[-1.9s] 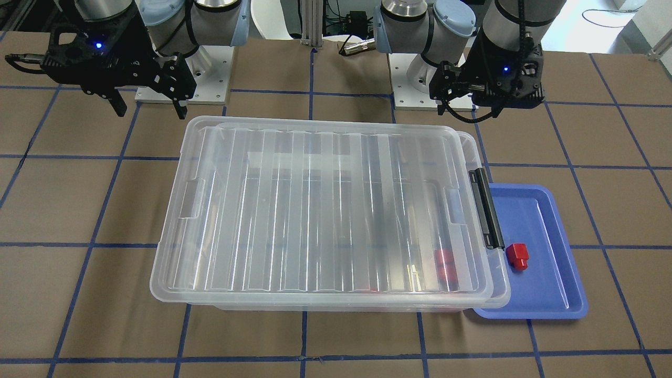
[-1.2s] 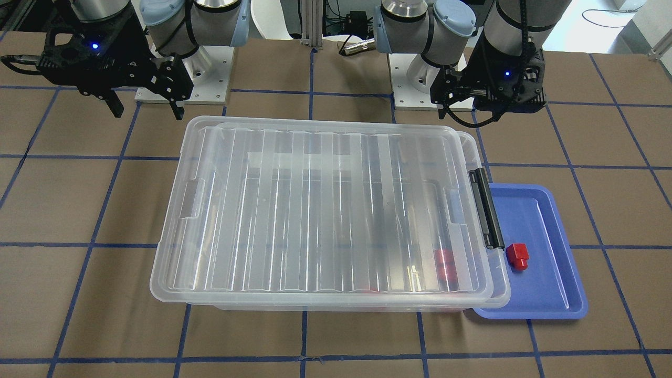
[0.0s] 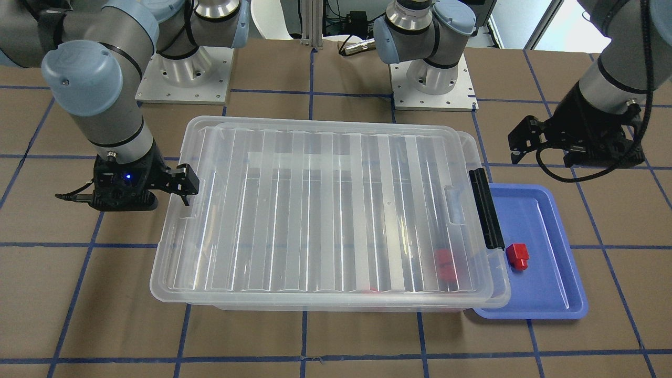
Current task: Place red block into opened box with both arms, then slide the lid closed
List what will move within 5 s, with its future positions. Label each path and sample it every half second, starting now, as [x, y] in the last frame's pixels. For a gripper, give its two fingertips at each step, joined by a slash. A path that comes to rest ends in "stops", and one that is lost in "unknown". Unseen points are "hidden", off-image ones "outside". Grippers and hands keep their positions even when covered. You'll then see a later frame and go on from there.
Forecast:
clear plastic lid: [323, 210] [294, 209] [265, 208] [238, 207] [216, 205] [206, 204] stops
red block: [518, 255] [518, 255] [518, 255] [518, 255] [518, 256] [527, 259] [548, 260] [552, 246] [505, 235] [457, 224] [423, 223]
robot's left gripper: [558, 166]/[510, 163] [588, 189]/[543, 184] [578, 224]/[539, 222] [551, 244]/[514, 243] [537, 250]/[503, 249] [525, 253]/[507, 252] [546, 259]/[531, 259] [575, 232]/[558, 232] [504, 209]/[486, 209] [445, 205]/[429, 205] [424, 220]/[409, 220]
robot's right gripper: [186, 201]/[138, 201] [168, 205]/[119, 206] [130, 205]/[79, 205] [90, 200]/[37, 201] [64, 195]/[9, 195] [61, 194]/[6, 194] [56, 192]/outside [40, 153]/outside [38, 107]/outside [89, 114]/[27, 116] [143, 127]/[84, 128]

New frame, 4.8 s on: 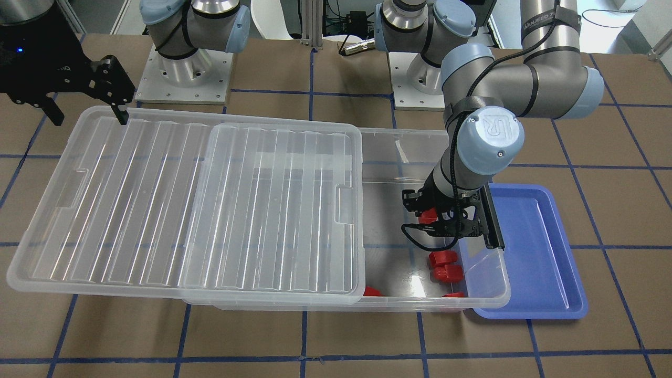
clear plastic lid: [205, 204] [205, 204] [205, 204] [205, 204] [205, 204] [205, 204] [205, 204] [205, 204] [207, 204] [221, 206] [258, 209]
red block: [427, 217] [416, 232] [412, 237] stops
robot's left gripper: [431, 213]/[416, 213] [418, 228]/[404, 227] [415, 233]/[401, 232] [416, 234]/[400, 233] [430, 232]/[394, 231] [438, 219]/[398, 217] [456, 175]/[410, 172] [464, 137]/[416, 134] [470, 128]/[423, 126] [478, 120]/[432, 119] [479, 119]/[432, 118]
robot's right gripper: [123, 122]/[63, 122] [158, 133]/[100, 133] [159, 134]/[101, 132] [159, 134]/[101, 133] [153, 135]/[95, 134] [108, 136]/[49, 136] [33, 136]/outside [32, 160]/outside [50, 167]/[4, 169] [70, 174]/[24, 176] [105, 182]/[58, 183]

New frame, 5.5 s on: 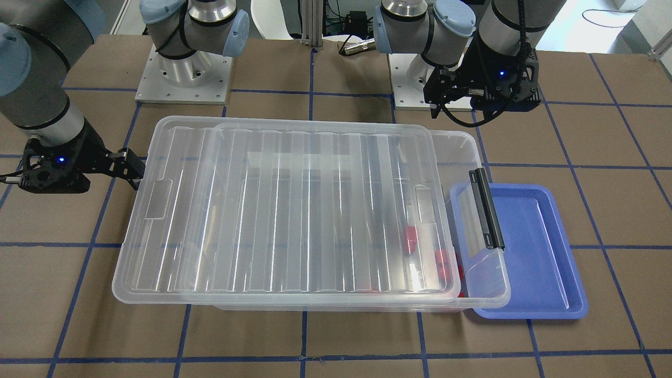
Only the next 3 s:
clear plastic lid: [291, 210] [317, 211] [323, 211] stops
robot's right gripper: [136, 186]/[90, 186] [162, 186]/[116, 188] [172, 190]/[126, 192] [155, 182]/[103, 183] [147, 137]/[89, 137] [154, 128]/[95, 128] [156, 127]/[97, 127]

